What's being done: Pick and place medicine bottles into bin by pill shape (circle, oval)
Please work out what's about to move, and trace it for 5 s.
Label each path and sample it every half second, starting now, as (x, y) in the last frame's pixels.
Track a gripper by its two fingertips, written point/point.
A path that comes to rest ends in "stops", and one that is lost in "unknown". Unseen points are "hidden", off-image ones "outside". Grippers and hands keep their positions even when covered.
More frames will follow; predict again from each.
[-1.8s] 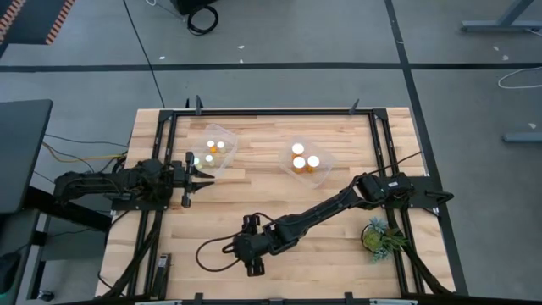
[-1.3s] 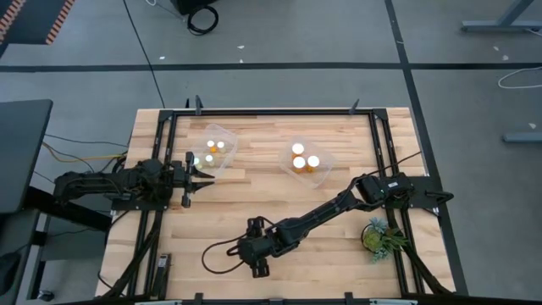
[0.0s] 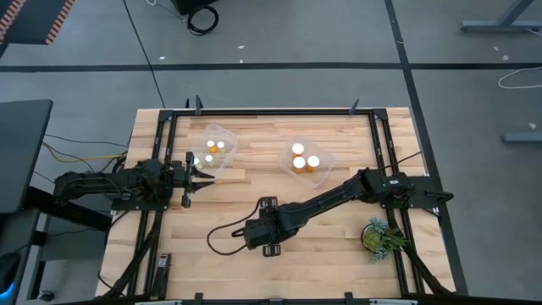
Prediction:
robot's right gripper: (264, 233)/(263, 219) (271, 204)/(273, 190) (282, 187)/(286, 172) (293, 166)/(299, 152) (299, 157)/(305, 144) (302, 160)/(308, 147) (307, 162)/(313, 150) (310, 165)/(317, 155) (310, 173)/(316, 163) stops

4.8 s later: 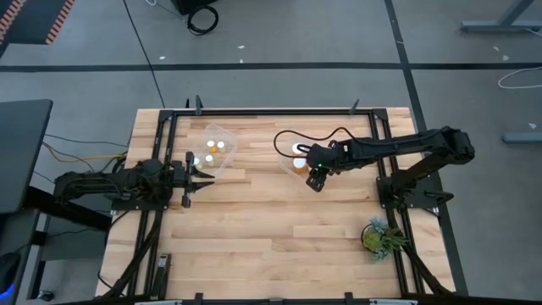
robot's right gripper: (310, 174)/(316, 164) (309, 176)/(315, 167) (312, 176)/(318, 167) (311, 178)/(317, 169) (311, 178)/(317, 169) (309, 178)/(317, 167) (316, 169)/(321, 158) (327, 165)/(330, 153) (340, 162)/(341, 154) (341, 165)/(342, 158) (338, 169)/(339, 162)

